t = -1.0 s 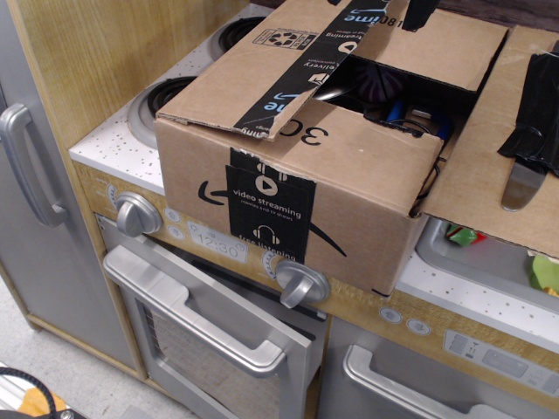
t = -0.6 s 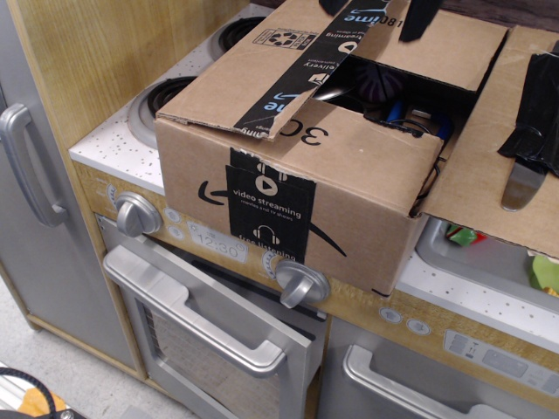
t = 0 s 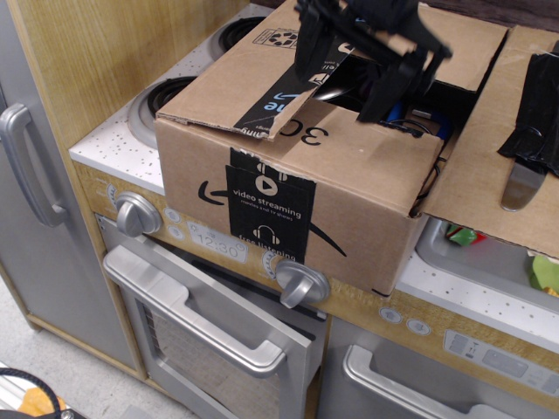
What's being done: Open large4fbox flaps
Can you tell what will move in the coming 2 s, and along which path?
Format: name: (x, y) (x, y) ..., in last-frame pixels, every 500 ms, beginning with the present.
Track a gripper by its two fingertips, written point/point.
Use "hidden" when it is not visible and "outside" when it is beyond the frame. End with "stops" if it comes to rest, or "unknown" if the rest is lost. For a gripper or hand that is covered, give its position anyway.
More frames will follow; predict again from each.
cardboard box flap with black tape: (281, 59) (281, 59) (278, 55) (249, 35) (208, 26)
black robot gripper: (302, 80)/(363, 121) (275, 101)/(325, 155) (230, 81)/(279, 137) (223, 48)/(262, 104) outside

